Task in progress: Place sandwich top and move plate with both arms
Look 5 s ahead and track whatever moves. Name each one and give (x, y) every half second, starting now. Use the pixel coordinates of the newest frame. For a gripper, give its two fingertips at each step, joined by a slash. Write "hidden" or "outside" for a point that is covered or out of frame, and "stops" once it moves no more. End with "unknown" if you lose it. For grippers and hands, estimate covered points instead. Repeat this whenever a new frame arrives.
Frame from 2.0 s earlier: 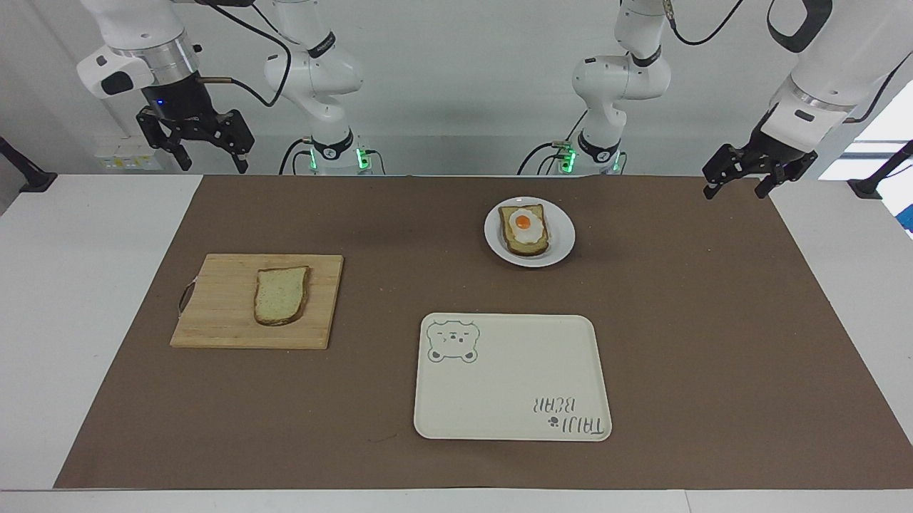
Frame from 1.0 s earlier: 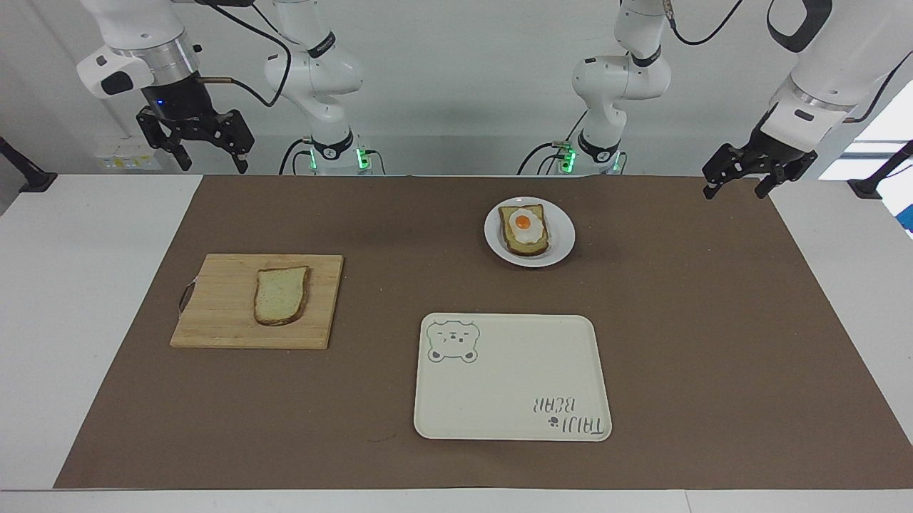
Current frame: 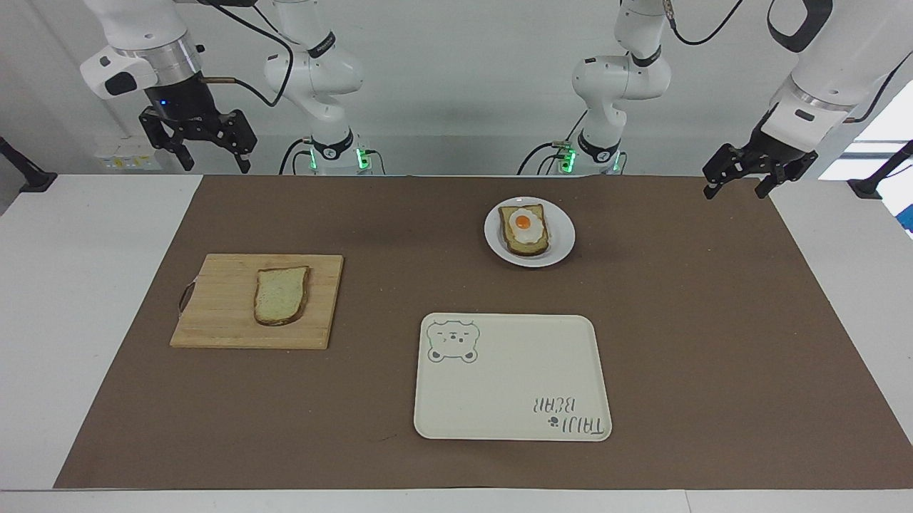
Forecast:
robot's right gripper: (192, 167)/(244, 169) (197, 171)/(248, 174) (213, 198)/(262, 199) (223, 238)/(270, 235) (221, 278)/(264, 272) (224, 299)/(264, 292) (240, 301)/(277, 293) (245, 300)/(279, 292) (258, 299)/(271, 296) (261, 298)/(264, 297) (263, 294)/(266, 293)

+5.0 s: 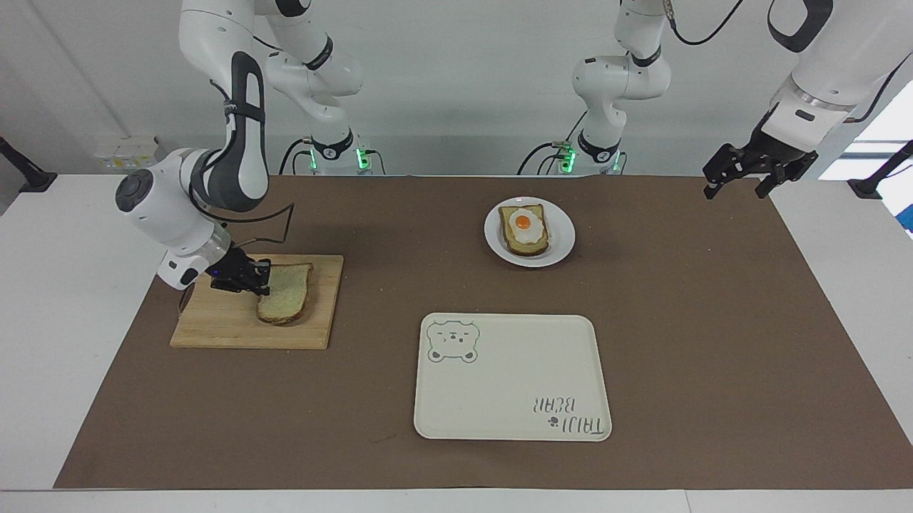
plain bread slice: (284, 292) (287, 276) (313, 266) (381, 254) (455, 238) (506, 221) (532, 219) (533, 221) (530, 227) stops
robot's left gripper: (711, 195)/(759, 193) (711, 195)/(759, 193) (711, 195)/(759, 193) (711, 195)/(759, 193) (711, 195)/(759, 193) (711, 195)/(759, 193) (711, 195)/(759, 193) (711, 195)/(759, 193) (709, 190)/(758, 189) (702, 182)/(745, 184) (691, 189)/(726, 199)
robot's right gripper: (263, 294)/(266, 293) (265, 279)/(268, 278) (293, 269)/(296, 268) (358, 258)/(361, 257) (432, 241)/(435, 240) (483, 222)/(486, 221) (511, 222)/(514, 221) (513, 224)/(516, 223) (510, 229)/(513, 228) (512, 231)/(515, 230) (505, 232)/(523, 226)

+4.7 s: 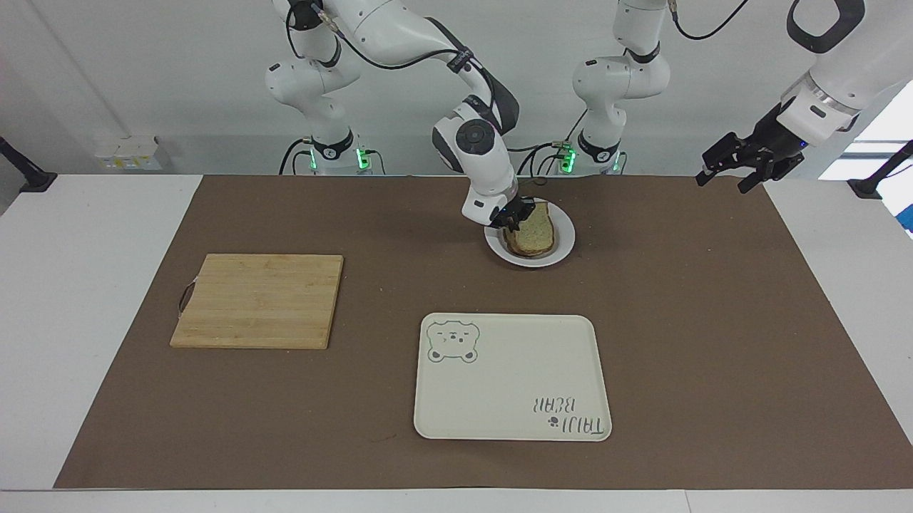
plain bread slice: (531, 228) (531, 229) (530, 229) (529, 229) (529, 229) (526, 227) (524, 229) (532, 243) (538, 290) (538, 336) (525, 356)
white round plate: (529, 232) (529, 232) (529, 232) (529, 232) (529, 232) (526, 230) (526, 232) (534, 246) (540, 293) (540, 339) (529, 359)
toast with fried egg: (524, 229) (524, 229) (524, 229) (524, 229) (524, 229) (522, 228) (521, 230) (528, 245) (533, 291) (532, 337) (520, 358)
robot's left gripper: (702, 182)/(741, 188) (676, 195)/(708, 207) (642, 212)/(670, 226) (599, 224)/(622, 239) (564, 222)/(584, 238) (560, 228)/(563, 230) (561, 225)/(562, 227) (573, 238)/(573, 239) (585, 278)/(586, 279) (586, 328)/(587, 328) (569, 341)/(569, 341)
robot's right gripper: (512, 230)/(516, 229) (500, 233)/(529, 224) (466, 244)/(504, 234) (399, 240)/(441, 236) (352, 216)/(399, 215) (309, 200)/(357, 203) (244, 176)/(290, 184) (174, 163)/(219, 170) (182, 163)/(230, 170) (199, 168)/(249, 173) (198, 167)/(249, 172)

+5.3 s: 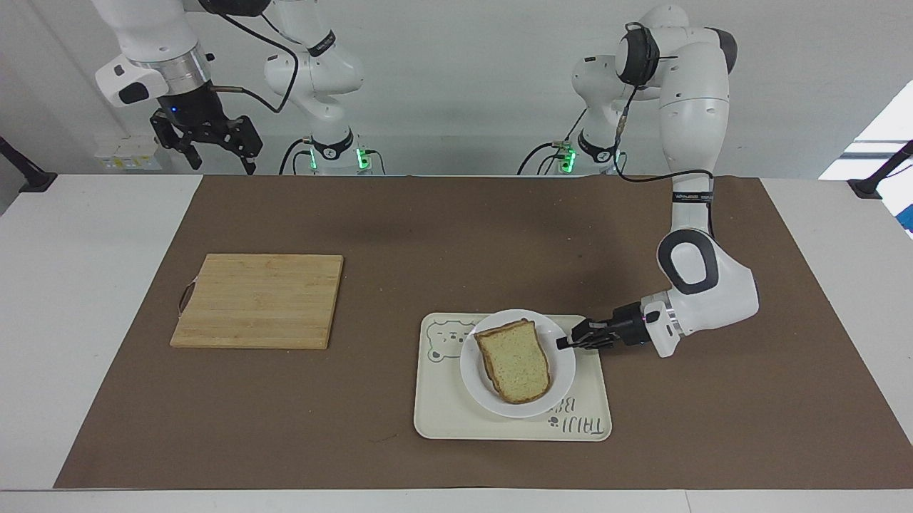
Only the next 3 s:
robot's left gripper: (561, 346)/(561, 346) (559, 355)/(567, 358) (616, 351)/(641, 357) (663, 313)/(701, 314) (709, 246)/(756, 243) (728, 195)/(777, 195) (726, 194)/(776, 194)

